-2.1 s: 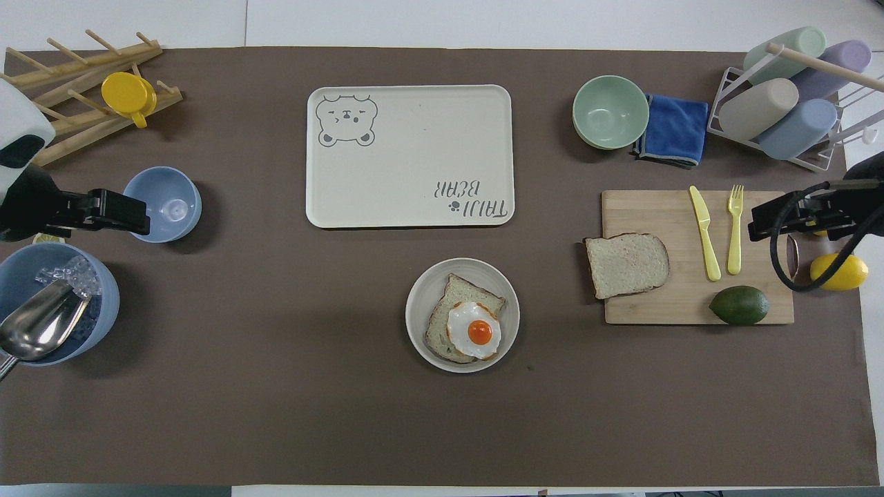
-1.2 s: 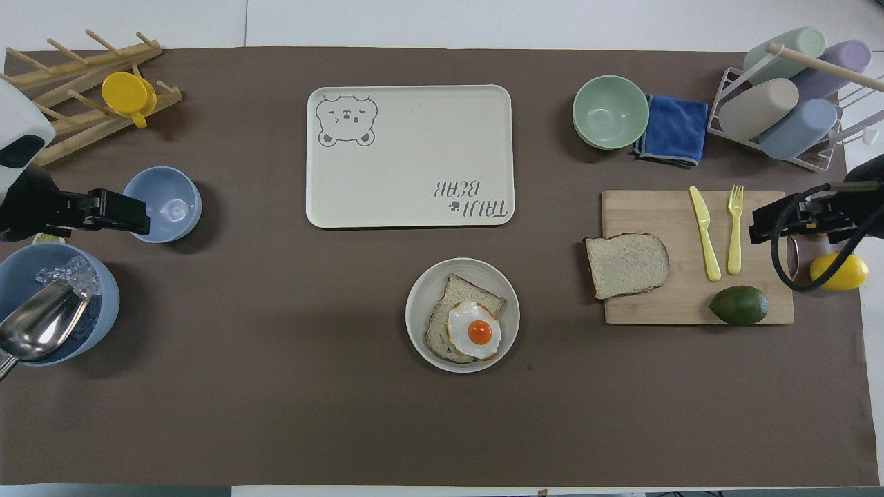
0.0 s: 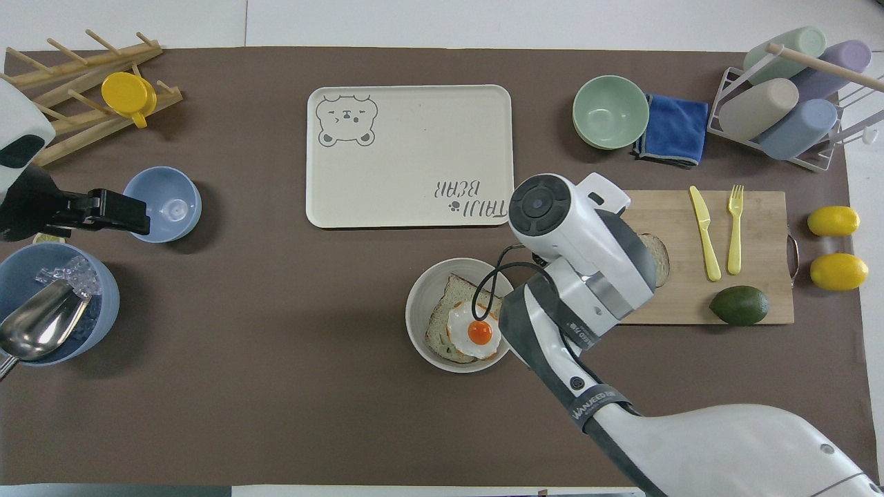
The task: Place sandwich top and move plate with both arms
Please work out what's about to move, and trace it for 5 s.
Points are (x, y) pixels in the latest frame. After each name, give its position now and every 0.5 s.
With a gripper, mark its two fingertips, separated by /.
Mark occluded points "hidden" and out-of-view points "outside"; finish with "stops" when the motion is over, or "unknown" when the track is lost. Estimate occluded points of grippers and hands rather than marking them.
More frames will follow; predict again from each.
plain bread slice: (627, 265) (627, 265) (627, 265) (627, 265) (623, 264) (590, 284) (551, 318) (494, 311) (473, 313) (461, 318) hidden
robot's right gripper: (613, 254)/(561, 258) (612, 262)/(564, 267) (620, 272)/(572, 277) (621, 278)/(582, 283) (611, 279)/(603, 280) (597, 302)/(590, 303) (561, 337)/(554, 337) (504, 335)/(498, 336) (493, 332)/(487, 333) (475, 332)/(463, 334) (491, 320)/(436, 324)

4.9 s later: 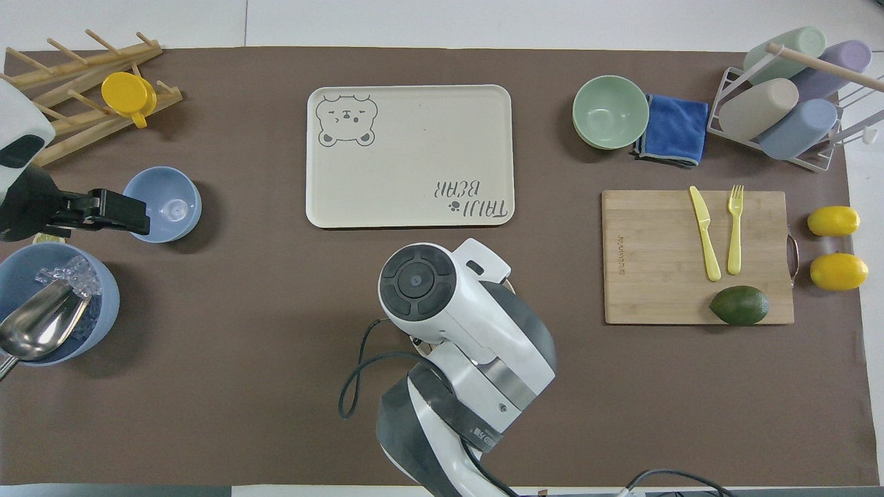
robot's left gripper: (141, 224)/(65, 227) (141, 224)/(65, 228) (144, 226)/(69, 230) (194, 235)/(125, 239) (275, 248)/(214, 251) (331, 262)/(276, 261) (377, 280)/(326, 280) (406, 303)/(358, 306) (412, 312)/(369, 317) (411, 313)/(375, 317) (412, 313)/(381, 316)
robot's right gripper: (485, 324)/(435, 329) (573, 257)/(512, 252) (728, 239)/(655, 228) (811, 236)/(729, 238) (839, 244)/(764, 247) (864, 243)/(790, 241) stops

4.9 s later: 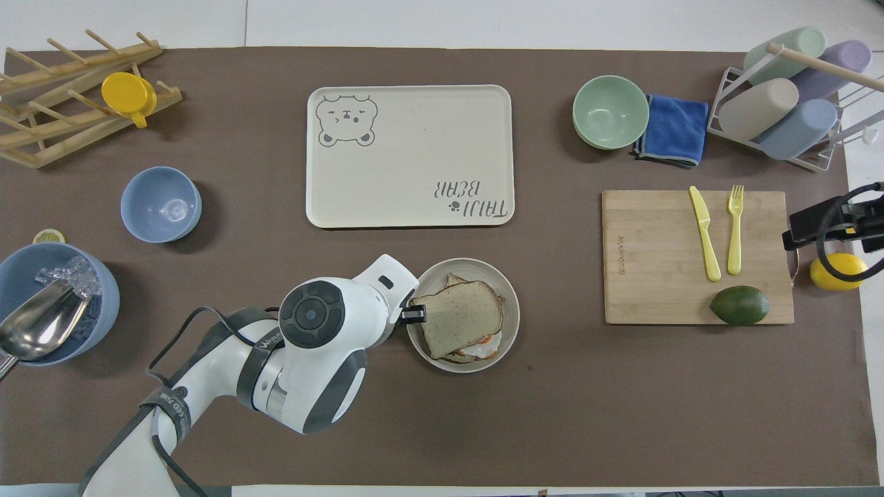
plain bread slice: (457, 319) (458, 318) (454, 314) (452, 304) (440, 254) (426, 201) (414, 162) (405, 155) stops
round white plate: (463, 315) (462, 314) (459, 311) (456, 300) (442, 254) (430, 202) (419, 165) (410, 157) (405, 160) stops
bread slice with fried egg: (466, 320) (465, 320) (461, 317) (459, 306) (445, 260) (432, 208) (421, 169) (412, 162) (407, 165) stops
robot's left gripper: (411, 313)/(381, 316) (413, 311)/(390, 313) (407, 309)/(404, 310) (406, 306)/(403, 307) (384, 260)/(381, 260) (360, 215)/(357, 216) (363, 172)/(361, 173) (357, 163)/(355, 164) (352, 166)/(350, 167) (359, 166)/(338, 172) (332, 145)/(288, 154)

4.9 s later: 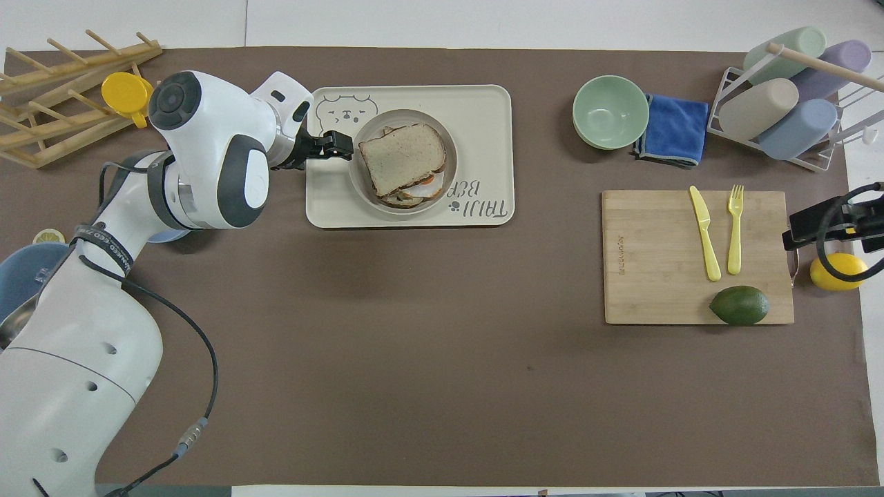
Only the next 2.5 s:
robot's left gripper: (346, 152)/(302, 162) (281, 131)/(233, 143) (205, 166)/(139, 171) (149, 234)/(69, 240) (143, 234)/(66, 236) (122, 232)/(44, 236)

